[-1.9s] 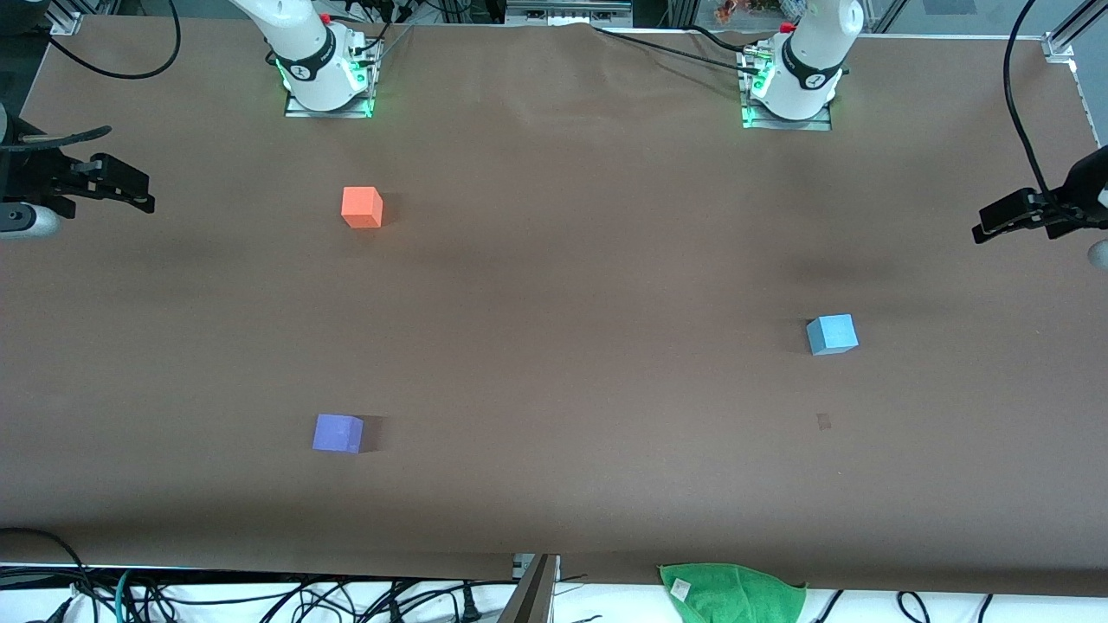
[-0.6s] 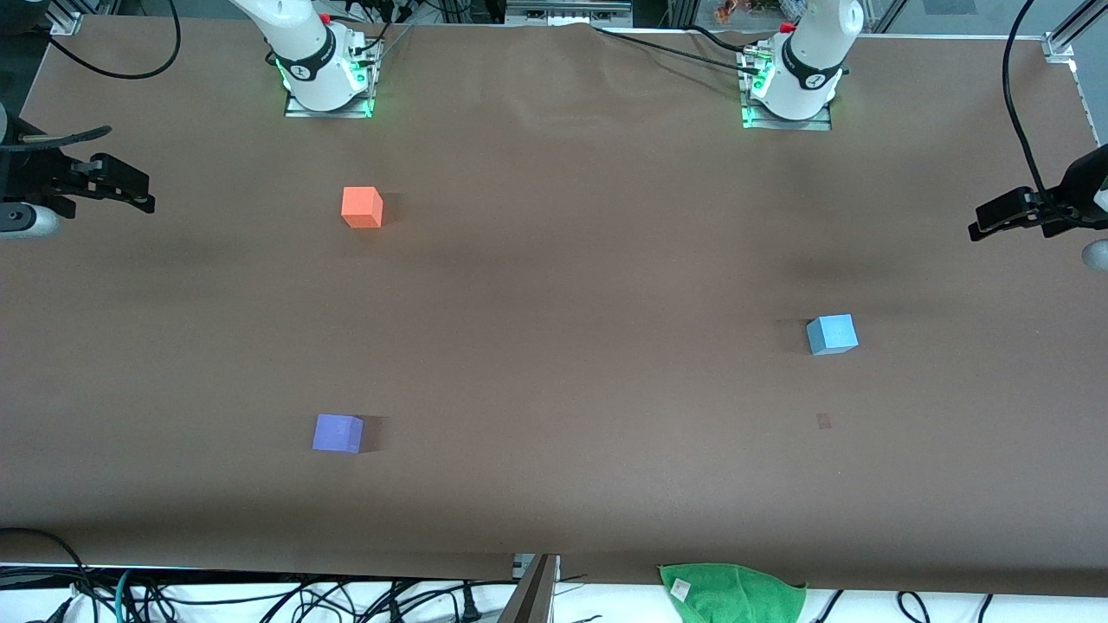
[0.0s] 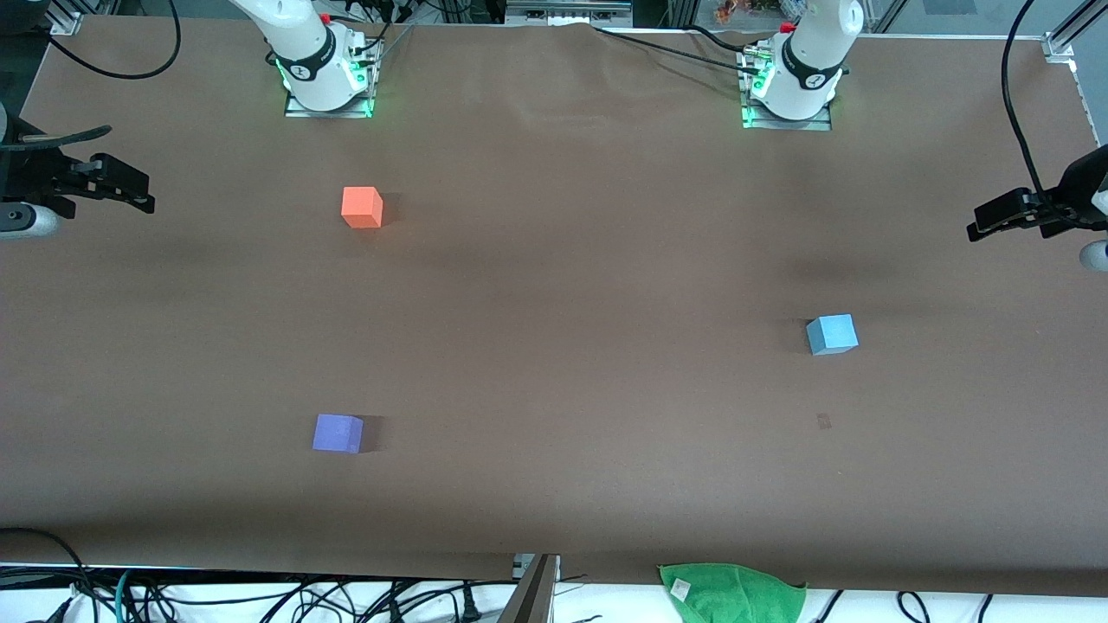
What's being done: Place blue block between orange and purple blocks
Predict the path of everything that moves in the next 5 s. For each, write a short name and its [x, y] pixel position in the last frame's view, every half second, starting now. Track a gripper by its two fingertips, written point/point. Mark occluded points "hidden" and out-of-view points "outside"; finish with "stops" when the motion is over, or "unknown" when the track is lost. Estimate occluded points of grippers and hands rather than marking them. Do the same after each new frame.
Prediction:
light blue block: [833, 334] [833, 334] [833, 334] [833, 334] [833, 334] [833, 334] [812, 331] [777, 327] [742, 322] hidden hidden
robot's left gripper: [972, 234]/[1040, 230] [967, 233]/[1033, 230] [956, 234]/[1019, 230] [898, 258]/[954, 257] [840, 296]/[889, 295] [819, 318]/[865, 318] [811, 327]/[855, 325] [809, 335]/[838, 334] [772, 327]/[801, 322] [640, 290]/[668, 281] [510, 256]/[538, 248]

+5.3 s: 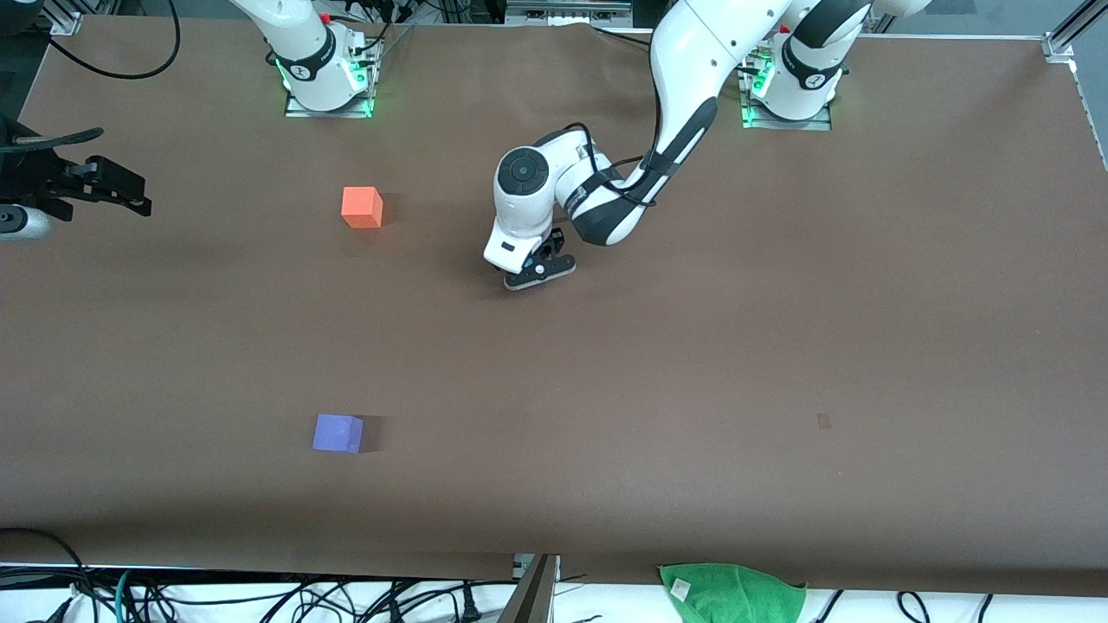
robot's left gripper: [512, 266]/[538, 258] [524, 278]/[567, 262] [651, 327]/[701, 305] [813, 325]/[868, 308] [854, 297]/[907, 289] [889, 283]/[942, 277] [906, 268]/[965, 263] [916, 269]/[975, 264] [921, 268]/[980, 264] [926, 268]/[986, 264] [959, 256]/[1021, 251]
robot's right gripper: [73, 213]/[145, 209] [76, 222]/[146, 218] [99, 245]/[168, 239] [197, 291]/[258, 280] [345, 318]/[401, 305] [481, 291]/[531, 282] [498, 292]/[545, 282] [508, 280]/[552, 268] [506, 261]/[550, 248] [515, 254]/[557, 240] [515, 254]/[556, 240]

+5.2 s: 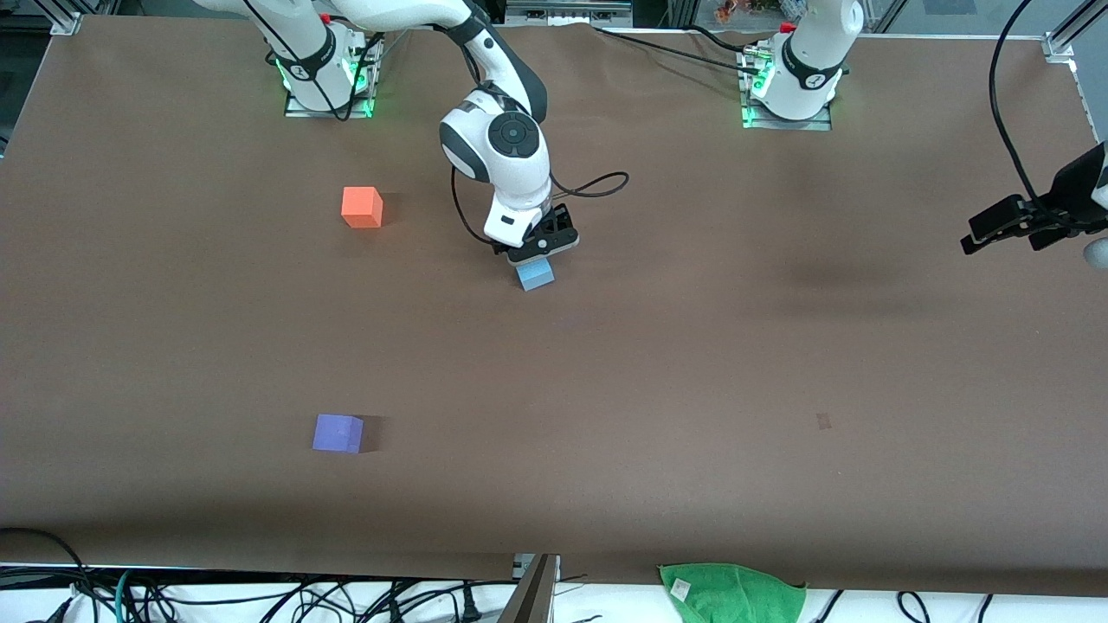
light blue block: [533, 267] [534, 268] [535, 268] [536, 269] [538, 270] [506, 286] [450, 304] [385, 313] [340, 320] stops
robot's left gripper: [967, 248]/[1030, 243] [973, 237]/[1037, 232] [960, 240]/[1023, 233] [953, 242]/[1015, 235] [950, 242]/[1012, 235] [946, 240]/[1008, 232] [943, 239]/[1005, 233] stops
robot's right gripper: [513, 256]/[555, 242] [509, 261]/[551, 247] [506, 262]/[548, 247] [511, 269]/[553, 254] [515, 275]/[555, 260] [517, 285]/[544, 276] [378, 314]/[411, 313] [308, 313]/[337, 315] [327, 319]/[356, 320] [333, 321]/[363, 322] [323, 330]/[368, 329]

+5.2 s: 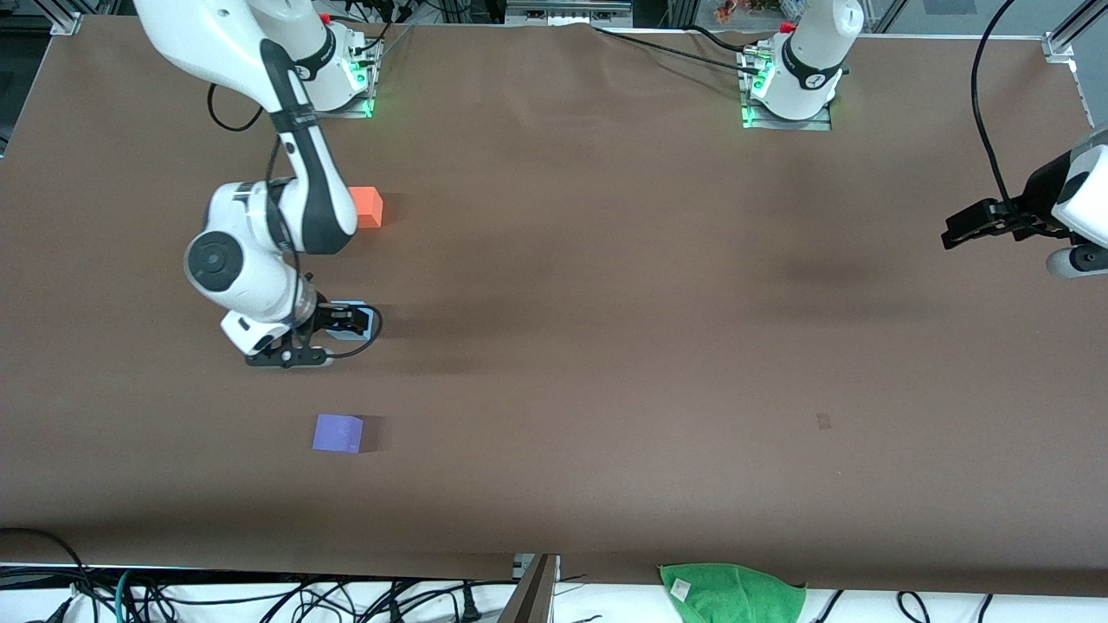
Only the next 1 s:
robot's right gripper: [310, 331]/[358, 330] [250, 313]/[304, 313] [166, 263]/[228, 262]

